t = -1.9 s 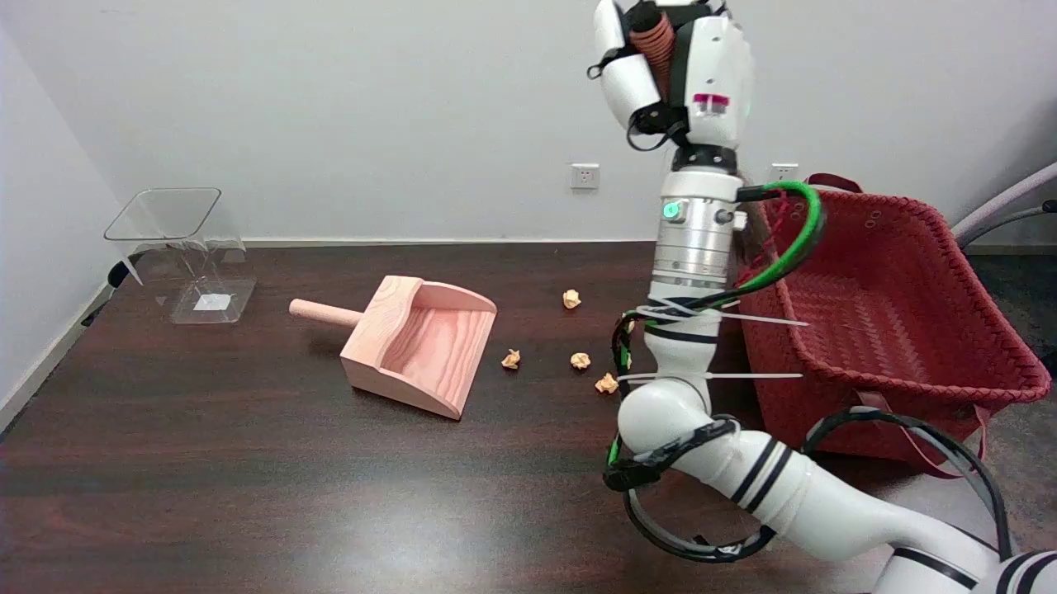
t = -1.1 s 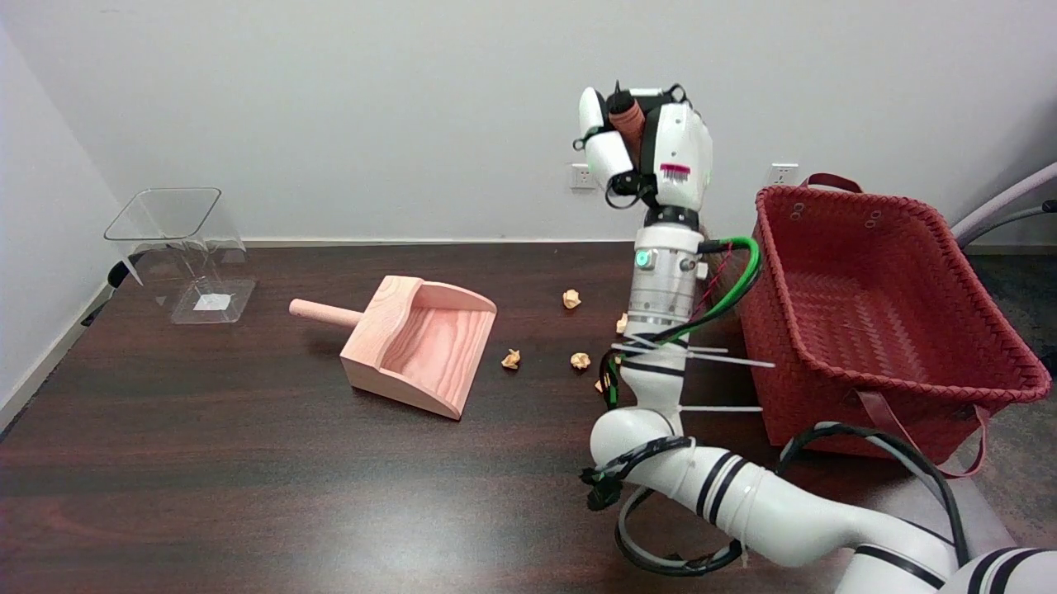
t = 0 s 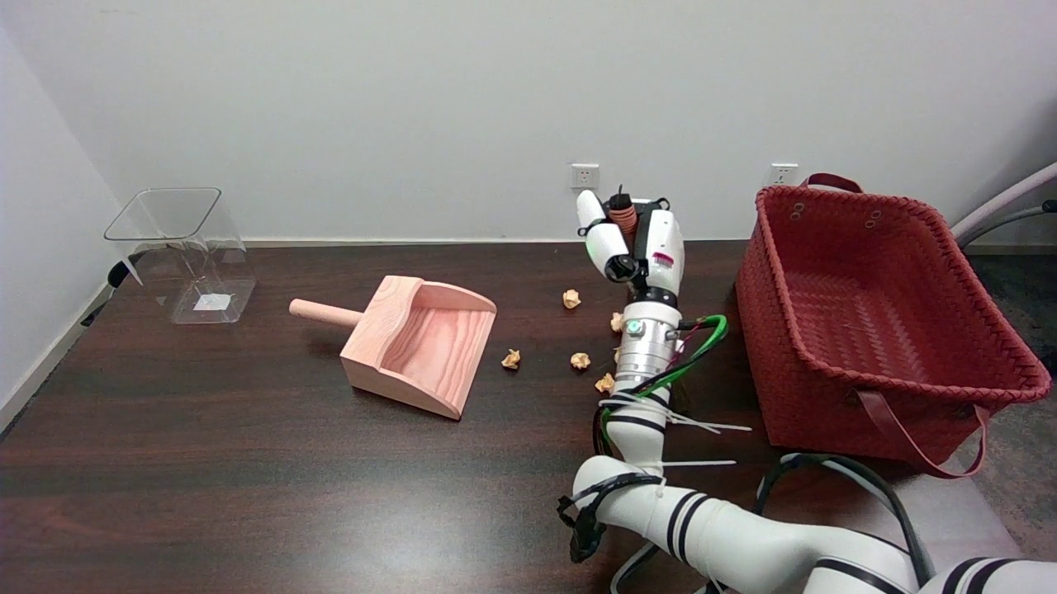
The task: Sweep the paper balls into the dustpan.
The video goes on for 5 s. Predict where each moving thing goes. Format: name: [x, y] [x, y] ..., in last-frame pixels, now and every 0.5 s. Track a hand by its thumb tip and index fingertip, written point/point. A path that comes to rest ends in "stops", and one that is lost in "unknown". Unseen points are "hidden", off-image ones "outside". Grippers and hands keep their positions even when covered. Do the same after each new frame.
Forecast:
brown straw hand broom: [642, 302] [624, 300] [608, 300] [586, 305] [564, 296] [548, 292] [538, 291] [527, 286] [516, 279] [529, 258] [571, 229]
crumpled yellow paper ball: [571, 299] [571, 299] [571, 299] hidden hidden hidden hidden hidden hidden [552, 290] hidden
crumpled yellow paper ball: [512, 358] [512, 358] [512, 358] [512, 358] [512, 358] [492, 357] [459, 354] [445, 353] stops
crumpled yellow paper ball: [580, 360] [580, 360] [580, 360] hidden [535, 363] [517, 362] [486, 359] [466, 356] [456, 353] stops
crumpled yellow paper ball: [606, 384] hidden hidden hidden hidden hidden [482, 381] [477, 381] [476, 383] [486, 386] [486, 386]
crumpled yellow paper ball: [619, 322] [608, 318] [580, 318] [547, 320] [520, 327] [501, 336] [489, 347] [481, 350] hidden [472, 350] [472, 350]
crumpled yellow paper ball: [623, 356] hidden hidden hidden hidden hidden hidden hidden hidden [487, 370] [487, 370]
white five-fingered robot hand: [586, 196]/[598, 226] [570, 196]/[583, 226] [553, 191]/[568, 224] [543, 198]/[557, 231] [549, 185]/[551, 225] [554, 176]/[547, 219] [558, 169]/[544, 214] [563, 163]/[545, 207] [572, 152]/[553, 192] [592, 129]/[570, 171] [603, 99]/[586, 145]

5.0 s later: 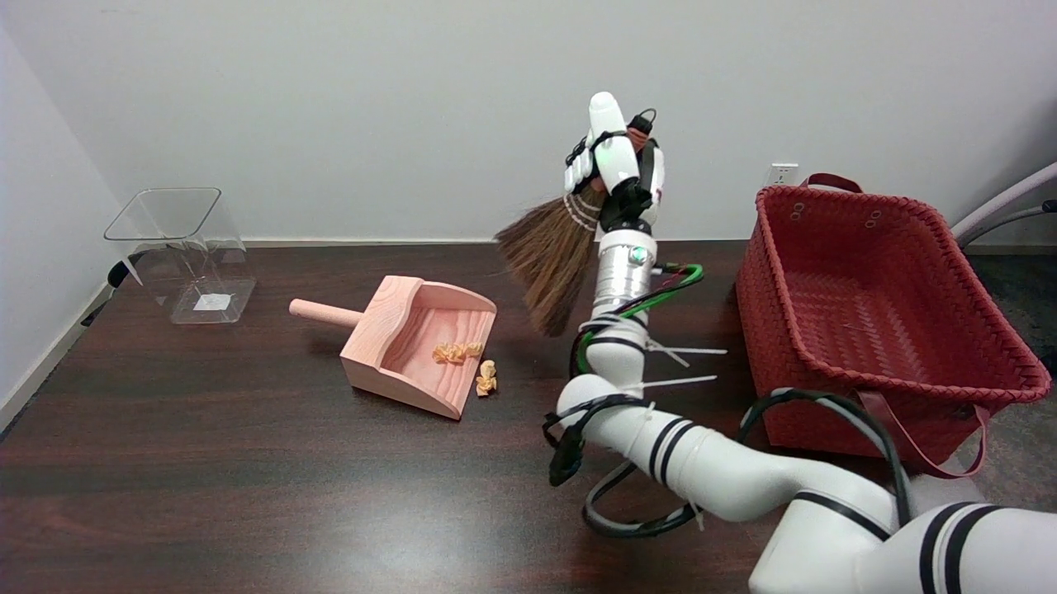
brown straw hand broom: [571, 229] [590, 222] [608, 214] [586, 208] [567, 225] [554, 239] [554, 239] [566, 241] [573, 243] [578, 228] [575, 222]
white five-fingered robot hand: [603, 99]/[586, 145] [590, 101]/[587, 144] [578, 104]/[588, 142] [533, 112]/[550, 144] [504, 140]/[522, 165] [484, 161]/[504, 183] [492, 154]/[511, 181] [532, 130]/[543, 167] [547, 125]/[555, 163] [535, 122]/[550, 157] [516, 132]/[535, 158]

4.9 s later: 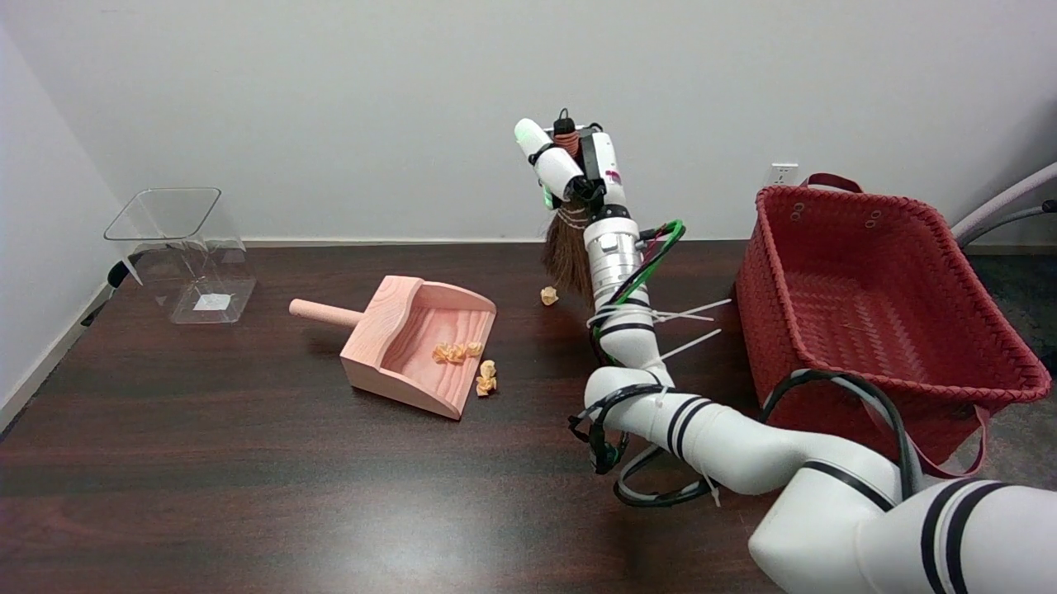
brown straw hand broom: [578, 221] [561, 224] [550, 241] [550, 277] [535, 292] [520, 307] [505, 322] [486, 315] [472, 306] [470, 290] [476, 280]
crumpled yellow paper ball: [548, 295] [548, 295] [548, 295] [540, 302] [499, 314] [457, 326] [416, 338] hidden hidden [401, 343] [401, 343]
crumpled yellow paper ball: [441, 353] [441, 353] [441, 353] [441, 353] [438, 354] [434, 355] [431, 356] [407, 360] [390, 363] stops
crumpled yellow paper ball: [486, 386] [486, 386] [486, 386] [486, 386] [484, 386] [482, 386] [481, 386] hidden hidden [439, 389] [439, 389]
crumpled yellow paper ball: [487, 370] [487, 370] [487, 370] [487, 370] [484, 371] [482, 372] [479, 373] [438, 373] [409, 374] stops
white five-fingered robot hand: [524, 127]/[542, 155] [487, 152]/[509, 172] [471, 175]/[492, 193] [479, 191]/[499, 216] [493, 190]/[503, 221] [506, 189]/[508, 226] [520, 188]/[512, 231] [524, 180]/[513, 221] [529, 168]/[516, 208] [539, 151]/[525, 191] [547, 142]/[531, 181]

